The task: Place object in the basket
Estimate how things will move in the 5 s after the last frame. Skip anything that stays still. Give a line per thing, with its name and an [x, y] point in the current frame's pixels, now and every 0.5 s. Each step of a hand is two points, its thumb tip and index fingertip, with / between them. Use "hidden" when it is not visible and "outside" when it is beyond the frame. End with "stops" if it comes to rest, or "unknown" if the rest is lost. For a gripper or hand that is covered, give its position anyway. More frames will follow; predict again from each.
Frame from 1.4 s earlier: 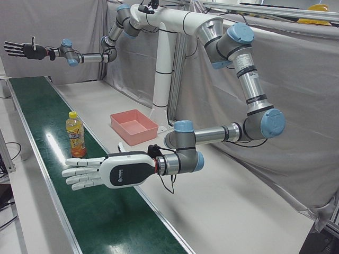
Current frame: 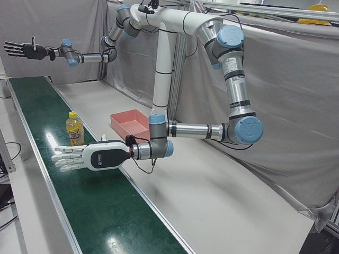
yellow-capped iced tea bottle: [76, 135] [76, 135] [76, 135] [76, 135] [76, 132] [76, 125] [82, 119] [98, 112] [114, 105] [122, 107] [127, 114]
right robot hand: [104, 135]/[55, 149] [100, 132]/[51, 143] [96, 128]/[48, 138] [91, 126]/[49, 133] [88, 122]/[53, 126] [85, 116]/[59, 119] [89, 111]/[69, 113] [104, 106]/[87, 107] [119, 100]/[105, 101] [127, 102]/[113, 104] [133, 106]/[114, 111]

